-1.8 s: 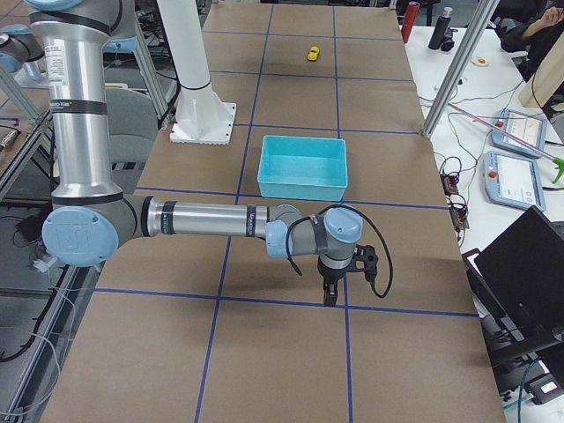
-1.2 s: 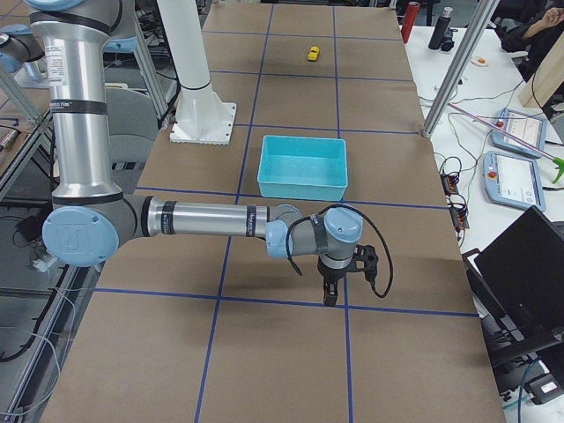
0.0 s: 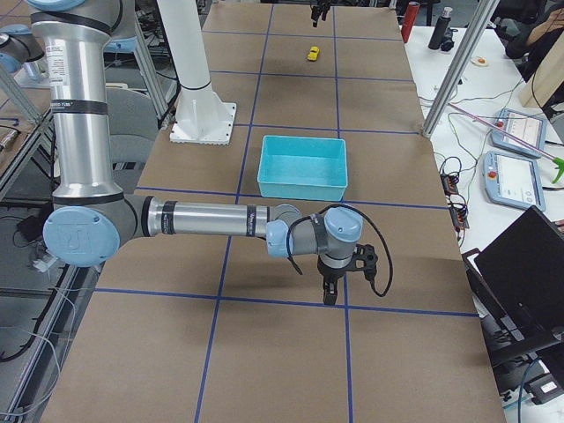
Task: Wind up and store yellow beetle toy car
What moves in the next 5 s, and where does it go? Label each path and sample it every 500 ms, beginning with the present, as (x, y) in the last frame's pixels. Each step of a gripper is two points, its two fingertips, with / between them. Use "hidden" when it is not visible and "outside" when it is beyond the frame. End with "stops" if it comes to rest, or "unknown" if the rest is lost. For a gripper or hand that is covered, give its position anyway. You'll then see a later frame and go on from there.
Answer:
yellow beetle toy car: (313, 54) (313, 54) (313, 54) (313, 54) (313, 54) (313, 54) (313, 54) (313, 56) (315, 61) (317, 66) (317, 70)
robot's left gripper: (324, 21)/(316, 27) (322, 36)/(307, 40) (323, 43)/(306, 42) (320, 49)/(304, 47) (320, 53)/(305, 51) (321, 55)/(306, 53) (318, 58)/(308, 57) (319, 60)/(311, 59) (325, 66)/(316, 65) (323, 71)/(313, 71) (320, 77)/(311, 76)
robot's right gripper: (326, 272)/(327, 301) (326, 272)/(326, 301) (326, 272)/(326, 300) (325, 272)/(326, 300) (325, 272)/(325, 300) (324, 271)/(325, 299) (325, 269)/(326, 298) (325, 267)/(327, 295) (331, 257)/(334, 285) (332, 247)/(333, 275) (327, 246)/(325, 275)

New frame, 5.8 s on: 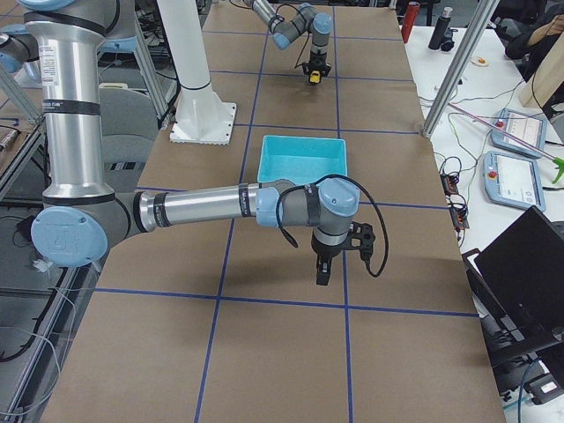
yellow beetle toy car: (316, 77) (314, 76) (313, 75) (312, 75) (311, 72) (310, 69) (307, 68) (307, 66) stops
robot's left gripper: (319, 82)/(310, 81) (319, 82)/(310, 81) (318, 81)/(309, 80) (317, 79)/(307, 78) (315, 78)/(306, 77) (314, 74)/(305, 73) (312, 72)/(303, 71) (312, 71)/(303, 70) (311, 70)/(302, 69) stops

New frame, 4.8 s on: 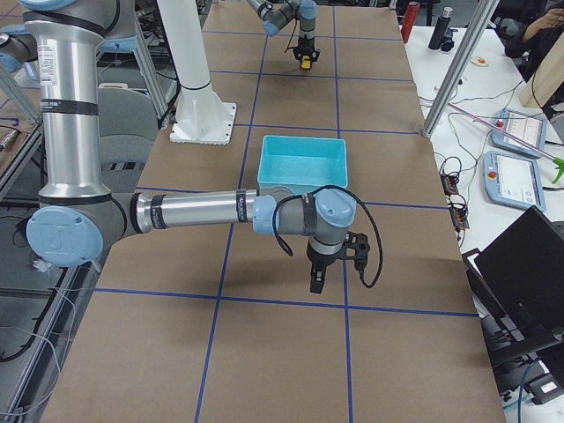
yellow beetle toy car: (306, 63) (306, 61) (308, 60) (312, 61) (315, 69) stops
robot's left gripper: (311, 67)/(302, 66) (311, 66)/(303, 65) (312, 64)/(304, 63) (318, 66)/(309, 66) (322, 77)/(312, 76) stops

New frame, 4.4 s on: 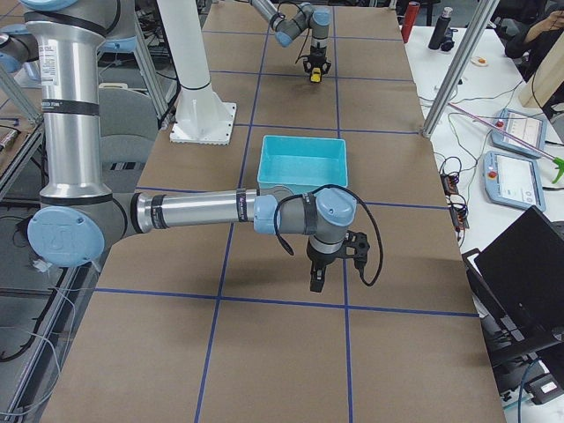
yellow beetle toy car: (316, 75) (315, 74) (315, 73) (314, 71) (314, 69) (313, 67) (312, 70) (311, 74) (308, 83) (299, 109) (290, 134)
robot's left gripper: (320, 81)/(311, 80) (319, 79)/(310, 78) (319, 78)/(310, 77) (319, 76)/(310, 75) (318, 75)/(309, 74) (318, 73)/(309, 72) (317, 72)/(308, 71) (319, 71)/(308, 69) (323, 69)/(307, 66) (325, 66)/(309, 64) (329, 54)/(314, 56)

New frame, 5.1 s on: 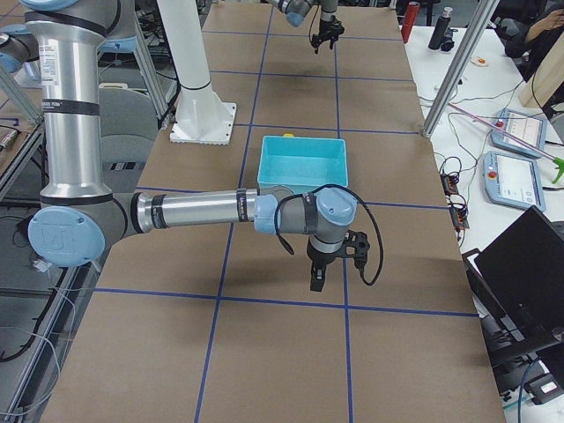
yellow beetle toy car: (287, 141) (287, 141) (287, 141) (287, 141) (287, 141) (287, 141) (287, 141) (287, 141) (286, 139) (286, 133) (285, 127)
robot's left gripper: (331, 50)/(317, 53) (335, 29)/(328, 36) (337, 7)/(335, 12) outside outside stops
robot's right gripper: (317, 257)/(314, 287) (328, 234)/(327, 261) (343, 179)/(346, 202) (318, 110)/(324, 128) (293, 102)/(310, 113) (288, 115)/(309, 118) (284, 127)/(305, 129) (279, 132)/(298, 133) (280, 139)/(299, 140) (281, 138)/(292, 140) (282, 124)/(293, 125)

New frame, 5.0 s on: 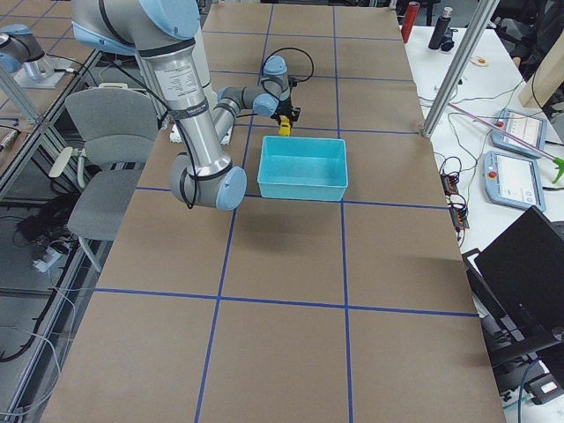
yellow beetle toy car: (285, 127) (294, 138) (303, 149) (302, 162) (300, 174) stops
robot's right gripper: (282, 124)/(292, 126) (304, 110)/(316, 112) (301, 142)/(313, 143) (297, 167)/(308, 168) (292, 167)/(308, 168) (300, 142)/(323, 147) (342, 149)/(363, 165) (350, 222)/(361, 248) (332, 255)/(335, 284) (324, 259)/(323, 288) (322, 256)/(320, 286)

